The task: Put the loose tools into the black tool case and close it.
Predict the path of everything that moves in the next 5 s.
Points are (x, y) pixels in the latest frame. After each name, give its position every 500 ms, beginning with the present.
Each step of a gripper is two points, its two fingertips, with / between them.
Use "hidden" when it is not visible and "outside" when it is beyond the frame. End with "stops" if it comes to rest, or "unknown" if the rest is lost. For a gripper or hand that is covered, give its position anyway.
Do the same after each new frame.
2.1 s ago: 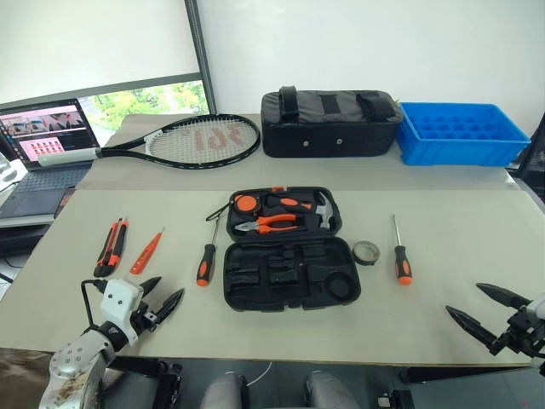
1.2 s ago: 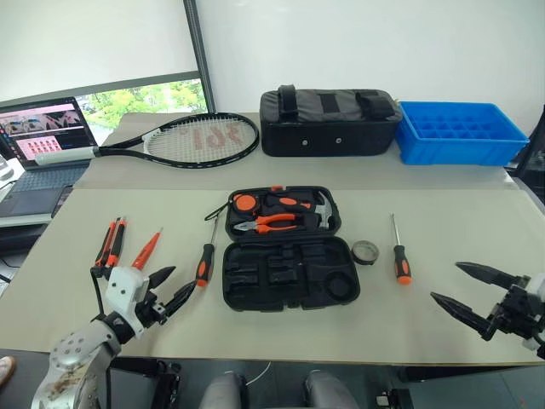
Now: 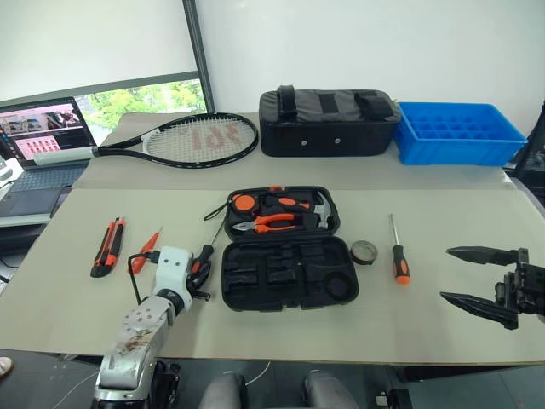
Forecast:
black and orange screwdriver: (204, 255) (191, 236) (266, 234) (275, 248) (277, 248) (275, 247) (274, 246) (276, 247) (271, 245) stops
black and orange screwdriver: (402, 258) (408, 261) (408, 261) (408, 261) (408, 261) (408, 261) (408, 261) (408, 261) (405, 259) (406, 259) (371, 254)
orange and black utility knife: (111, 248) (116, 244) (116, 244) (117, 243) (120, 241) (120, 241) (120, 241) (120, 241) (115, 244) (115, 244) hidden
left gripper: (196, 259)/(210, 262) (183, 242)/(195, 246) (257, 233)/(259, 243) (263, 245)/(265, 255) (265, 241)/(264, 264) (284, 199)/(285, 224) (287, 235)/(286, 244) (299, 242)/(298, 248) (278, 224)/(278, 231) (240, 219)/(241, 264) (221, 223)/(225, 270)
right gripper: (445, 251)/(439, 293) (450, 251)/(446, 293) (457, 252)/(453, 294) (468, 255)/(461, 299) (462, 257)/(455, 301) (459, 254)/(452, 297) (457, 254)/(450, 298) (456, 254)/(448, 298) (425, 244)/(401, 268) (418, 259)/(388, 268) (381, 254)/(364, 264)

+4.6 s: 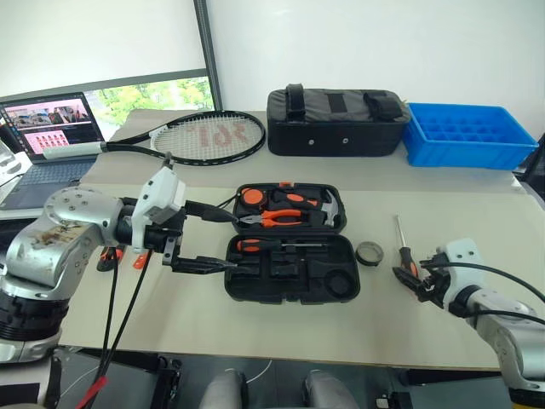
black and orange screwdriver: (407, 258) (361, 253) (316, 249) (311, 254) (309, 254) (309, 255) (310, 258) stops
left gripper: (238, 220)/(238, 266) (217, 224)/(221, 271) (196, 228)/(205, 276) (193, 236)/(205, 286) (199, 233)/(208, 283) (199, 234)/(207, 283) (197, 234)/(206, 283) (195, 234)/(205, 281) (162, 234)/(187, 260) (142, 238)/(168, 247) (144, 244)/(158, 247)
right gripper: (418, 262)/(392, 268) (371, 253)/(357, 263) (324, 244)/(322, 259) (317, 242)/(320, 263) (319, 221)/(316, 249) (308, 232)/(308, 244) (303, 248)/(305, 254) (301, 254)/(302, 260) (319, 227)/(317, 249) (347, 211)/(344, 246) (373, 214)/(372, 254)

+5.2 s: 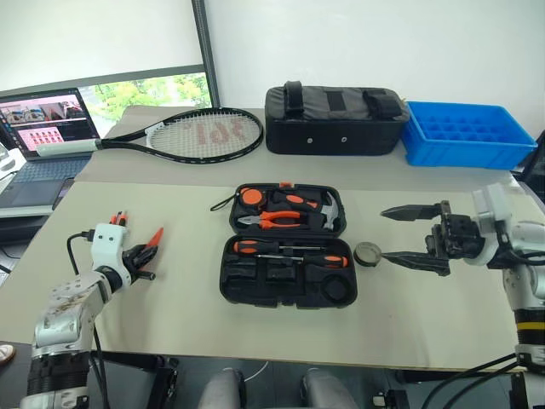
orange voltage tester pen: (150, 247) (255, 249) (270, 259) (268, 263) (263, 261) stops
left gripper: (146, 245)/(158, 246) (251, 243)/(253, 255) (264, 251)/(262, 265) (268, 249)/(262, 271) (281, 243)/(278, 256) (280, 245)/(279, 252) (277, 255)/(276, 261) (232, 242)/(234, 247) (176, 223)/(181, 227) (112, 222)/(129, 226) (105, 242)/(130, 241)
right gripper: (380, 213)/(381, 255) (410, 227)/(409, 269) (424, 237)/(423, 282) (423, 235)/(422, 281) (419, 236)/(419, 282) (418, 237)/(419, 282) (417, 235)/(418, 280) (406, 229)/(408, 275) (391, 223)/(396, 269) (376, 215)/(382, 262) (372, 213)/(379, 259)

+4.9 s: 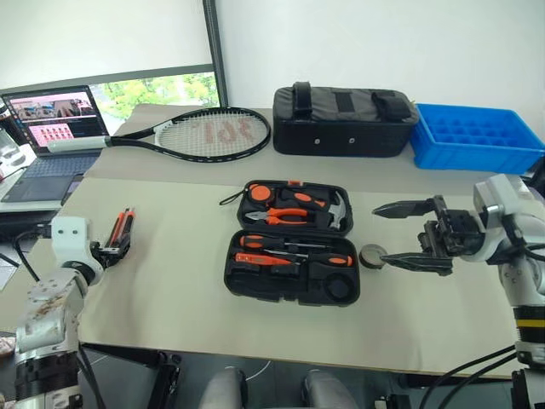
orange and black utility knife: (118, 238) (117, 238) (236, 222) (263, 263) (275, 281) stops
roll of black tape: (372, 256) (372, 256) (372, 256) (372, 256) (372, 256) (372, 256) (372, 256) (369, 254) (368, 253) (369, 252) (359, 260)
left gripper: (104, 242)/(130, 242) (107, 241)/(129, 239) (229, 216)/(234, 232) (251, 258)/(251, 273) (269, 262)/(266, 289) (289, 259)/(287, 277) (296, 276)/(295, 282) (281, 258)/(280, 264) (267, 244)/(266, 251) (252, 233)/(254, 256) (241, 229)/(246, 276)
right gripper: (371, 212)/(379, 257) (374, 218)/(381, 263) (377, 222)/(385, 268) (386, 232)/(393, 278) (391, 236)/(396, 282) (390, 233)/(395, 279) (390, 231)/(395, 277) (381, 242)/(382, 283) (372, 249)/(371, 282) (368, 251)/(366, 268) (359, 263)/(354, 272)

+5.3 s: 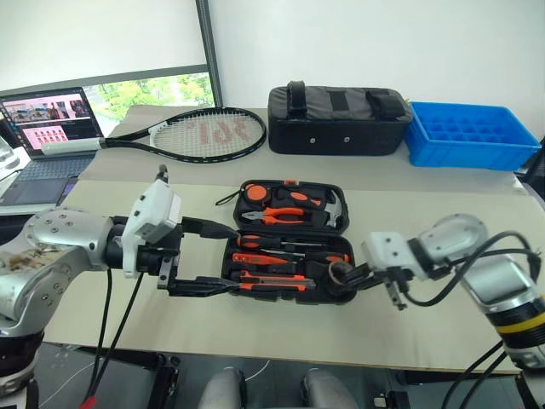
black and orange screwdriver: (271, 242) (271, 242) (271, 242) (268, 245) (268, 249) (268, 241) (269, 229) (270, 229) hidden hidden hidden
black and orange screwdriver: (313, 256) (313, 256) (313, 256) (313, 257) (314, 257) (313, 251) (312, 240) (312, 240) hidden hidden hidden
orange voltage tester pen: (260, 260) (260, 260) (260, 260) (258, 264) (260, 268) (259, 260) (260, 246) (261, 245) hidden hidden hidden
orange and black utility knife: (272, 281) (272, 281) (272, 281) (273, 286) (277, 289) (275, 280) (272, 266) (272, 263) hidden hidden hidden
roll of black tape: (342, 273) (335, 284) (336, 286) (337, 285) (342, 284) (339, 276) (334, 265) (335, 263) hidden hidden hidden
black plastic tool case: (289, 243) (289, 243) (289, 243) (288, 244) (290, 245) (289, 232) (289, 218) (295, 235) (295, 245) (286, 228) (291, 224)
left gripper: (240, 235)/(241, 285) (234, 231)/(239, 279) (217, 195)/(232, 210) (232, 200)/(233, 204) (233, 201)/(234, 207) (230, 194)/(231, 200) (228, 186)/(229, 192) (222, 213)/(225, 227) (229, 214)/(236, 239) (259, 174)/(271, 198) (279, 201)/(290, 223)
right gripper: (342, 277)/(336, 290) (342, 268)/(336, 308) (349, 199)/(332, 213) (337, 209)/(336, 214) (339, 209)/(339, 214) (341, 201)/(340, 207) (348, 197)/(345, 203) (368, 232)/(366, 242) (372, 260)/(368, 277) (336, 235)/(327, 250) (335, 229)/(326, 242)

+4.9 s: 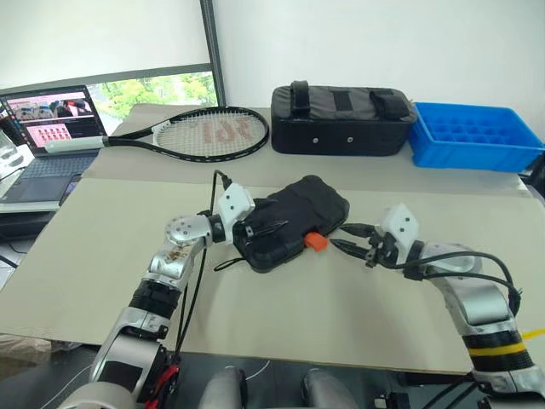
right gripper: (338, 227)/(329, 239) (324, 239)/(315, 251) (319, 241)/(312, 253) (320, 240)/(311, 252) (316, 245)/(304, 254) (314, 248)/(301, 255) (312, 248)/(298, 256) (312, 244)/(299, 250) stops

